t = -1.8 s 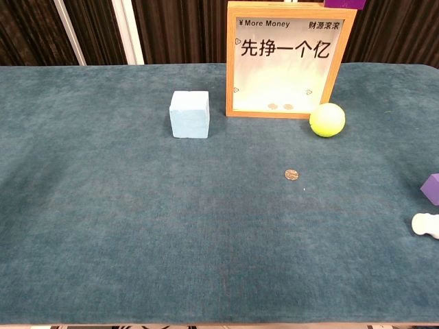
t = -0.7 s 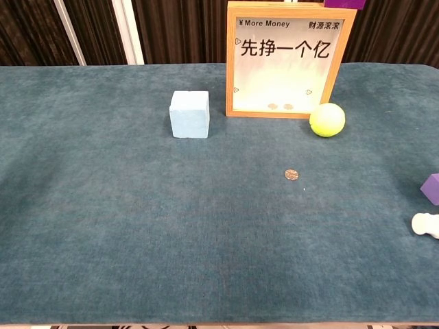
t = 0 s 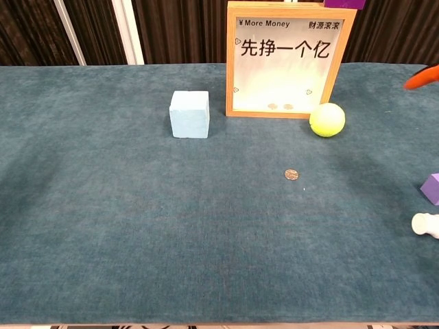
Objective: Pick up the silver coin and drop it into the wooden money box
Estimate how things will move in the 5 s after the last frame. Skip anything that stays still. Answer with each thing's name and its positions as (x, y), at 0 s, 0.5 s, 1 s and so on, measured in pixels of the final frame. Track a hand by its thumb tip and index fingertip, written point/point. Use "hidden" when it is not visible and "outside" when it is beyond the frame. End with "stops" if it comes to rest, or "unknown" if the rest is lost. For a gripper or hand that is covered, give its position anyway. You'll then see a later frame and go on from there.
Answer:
robot hand with orange fingertips: (438, 147)/(405, 86) (367, 162)/(331, 120) (336, 169)/(313, 142) (313, 175)/(297, 155) (305, 182)/(290, 163) (303, 186)/(288, 168) (303, 188)/(289, 171) (303, 188)/(289, 172) (299, 186)/(289, 173) (294, 184)/(288, 173) (292, 183)/(287, 172)

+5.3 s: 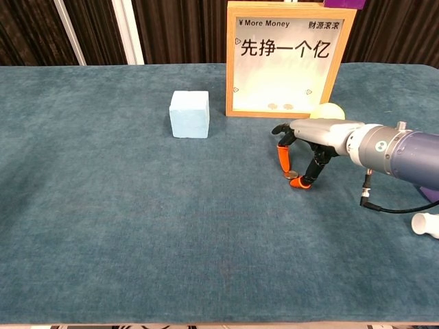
silver coin: (291, 175) (289, 170) (291, 164) (295, 144) (304, 86) hidden hidden hidden hidden hidden hidden
robot hand with orange fingertips: (290, 182)/(286, 171) (289, 176)/(285, 164) (289, 157)/(288, 162) (294, 136)/(292, 142) (306, 82)/(302, 84) outside outside outside outside outside (284, 0)/(280, 0)

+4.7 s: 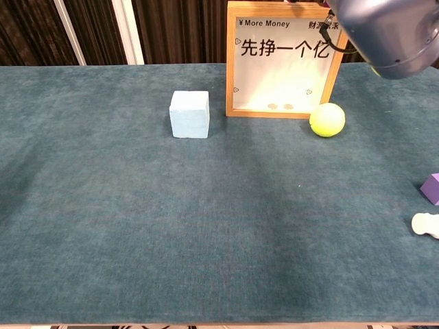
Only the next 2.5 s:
robot hand with orange fingertips: (285, 0)/(281, 0) (283, 1)/(280, 0) (283, 2)/(280, 0) outside outside (425, 84)/(392, 29)

